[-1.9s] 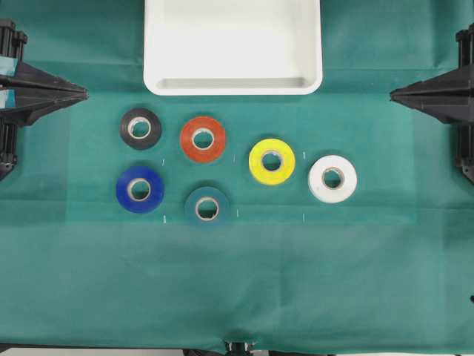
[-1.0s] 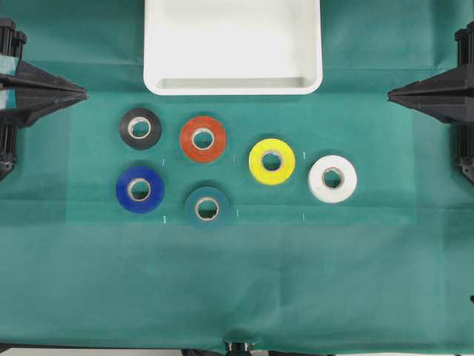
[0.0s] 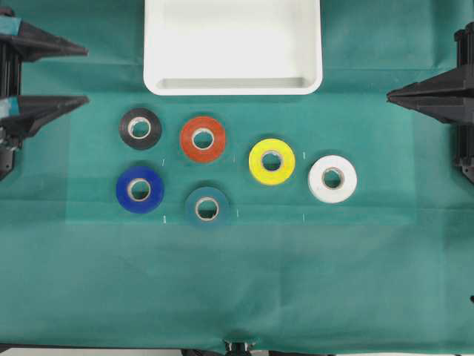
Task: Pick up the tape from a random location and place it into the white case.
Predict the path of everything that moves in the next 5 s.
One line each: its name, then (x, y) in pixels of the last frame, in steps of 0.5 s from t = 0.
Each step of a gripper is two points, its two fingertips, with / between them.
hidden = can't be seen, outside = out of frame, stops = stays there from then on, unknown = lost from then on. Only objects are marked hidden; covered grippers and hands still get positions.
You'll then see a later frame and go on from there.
robot's left gripper: (89, 54)/(88, 108) (78, 18)/(86, 68) (79, 19)/(87, 70) (86, 28)/(94, 76) (92, 40)/(104, 85) (93, 41)/(106, 86) (92, 41)/(105, 86) (96, 49)/(109, 92) (107, 77)/(122, 114) (119, 91)/(134, 125) (125, 97)/(139, 129)
robot's right gripper: (405, 104)/(404, 100) (405, 104)/(404, 100) (404, 105)/(404, 100) (404, 103)/(404, 99) (403, 105)/(403, 101) (401, 107)/(400, 102) (400, 108)/(399, 104) (399, 108)/(399, 104) (399, 108)/(399, 104) (396, 109)/(396, 105) (394, 111)/(393, 107)

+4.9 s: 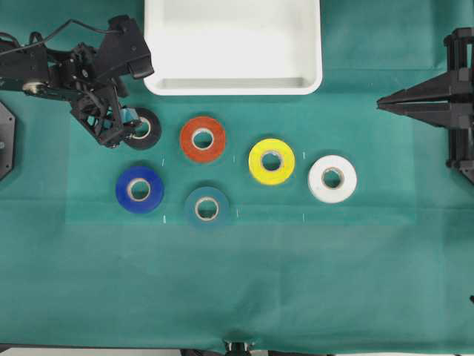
black tape roll: (140, 128) (140, 128) (140, 128) (138, 126) (137, 126) (134, 124) (124, 110) (114, 100) (105, 90) (102, 87) (102, 87)
robot's left gripper: (124, 95)/(138, 128) (125, 98)/(140, 131) (123, 99)/(138, 131) (130, 112)/(133, 120) (129, 112)/(133, 120) (128, 110)/(131, 118) (119, 94)/(123, 104) (100, 73)/(104, 84) (99, 66)/(103, 77) stops

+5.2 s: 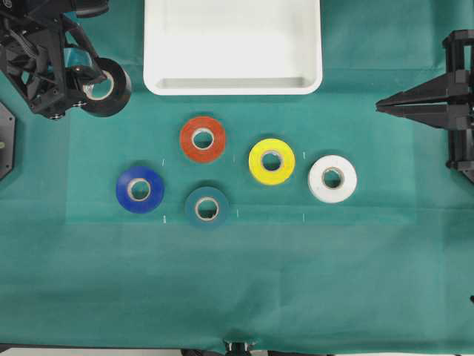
black tape roll: (102, 87) (99, 70) (91, 31) (81, 5) (109, 4) (155, 2) (201, 1) (229, 0) (227, 0) (227, 8) (222, 22)
robot's left gripper: (98, 66)/(102, 77) (98, 62)/(102, 74) (85, 11)/(90, 22) outside outside outside outside outside outside outside (220, 15)/(223, 25)

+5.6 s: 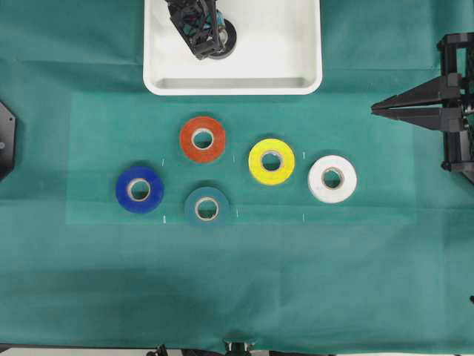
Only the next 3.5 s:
robot's left gripper: (215, 22)/(217, 31) (214, 22)/(219, 40) (212, 13)/(223, 51) outside/(214, 40) outside/(207, 40) outside/(209, 36) outside/(208, 33) outside/(208, 31)

